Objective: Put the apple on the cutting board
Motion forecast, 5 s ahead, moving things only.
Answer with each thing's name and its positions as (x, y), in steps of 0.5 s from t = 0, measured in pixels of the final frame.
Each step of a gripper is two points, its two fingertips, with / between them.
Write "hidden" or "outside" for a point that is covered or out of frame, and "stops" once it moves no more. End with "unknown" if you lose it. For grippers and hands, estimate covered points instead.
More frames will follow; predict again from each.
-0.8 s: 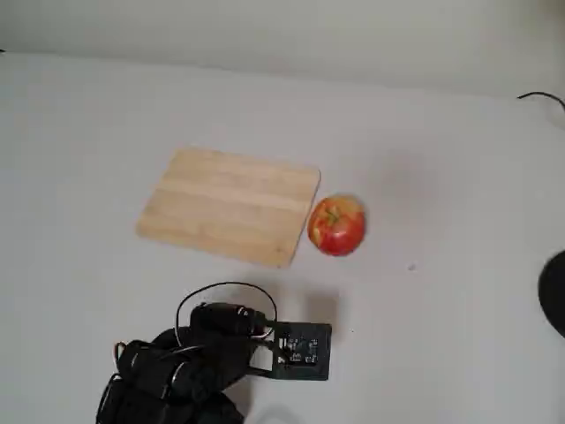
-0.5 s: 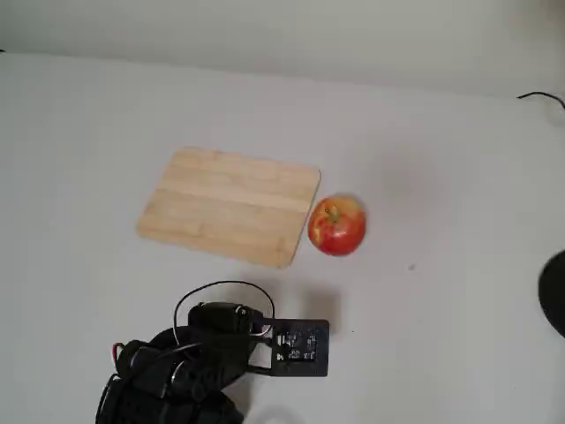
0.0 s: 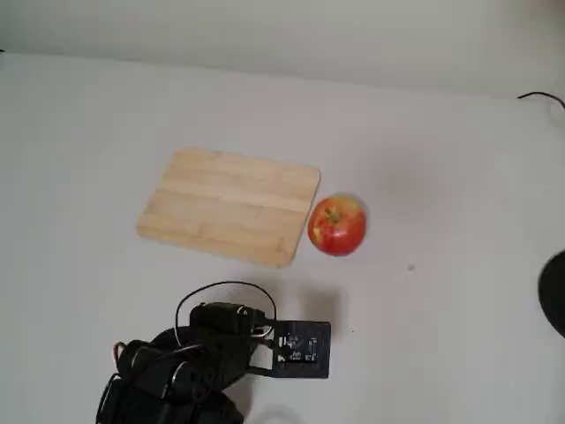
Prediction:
red apple: (336, 226) (336, 226) (336, 226) (337, 227) (340, 224) (343, 218) (283, 193) (229, 175) (216, 190) stops
black robot gripper: (235, 313)/(233, 320) (267, 244)/(255, 279) (298, 180)/(284, 247) (328, 166)/(312, 239) (342, 182)/(325, 241) (345, 196)/(330, 241) (284, 171)/(276, 216) (229, 154)/(227, 198) (218, 166)/(216, 213) (217, 156)/(216, 208) (209, 136)/(210, 191)

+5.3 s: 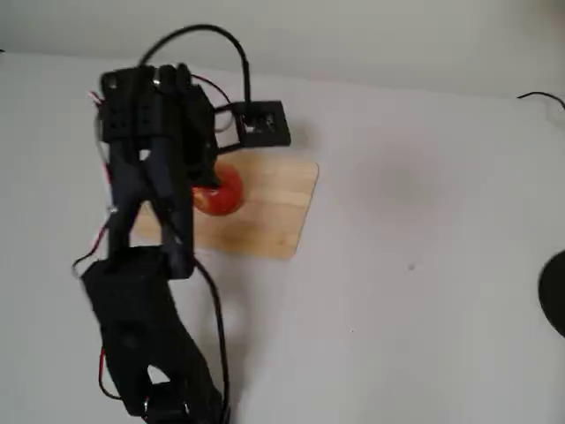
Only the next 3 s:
black robot gripper: (204, 124)/(206, 181) (195, 132)/(187, 203) (216, 269)/(214, 288) (226, 309)/(225, 317) stops

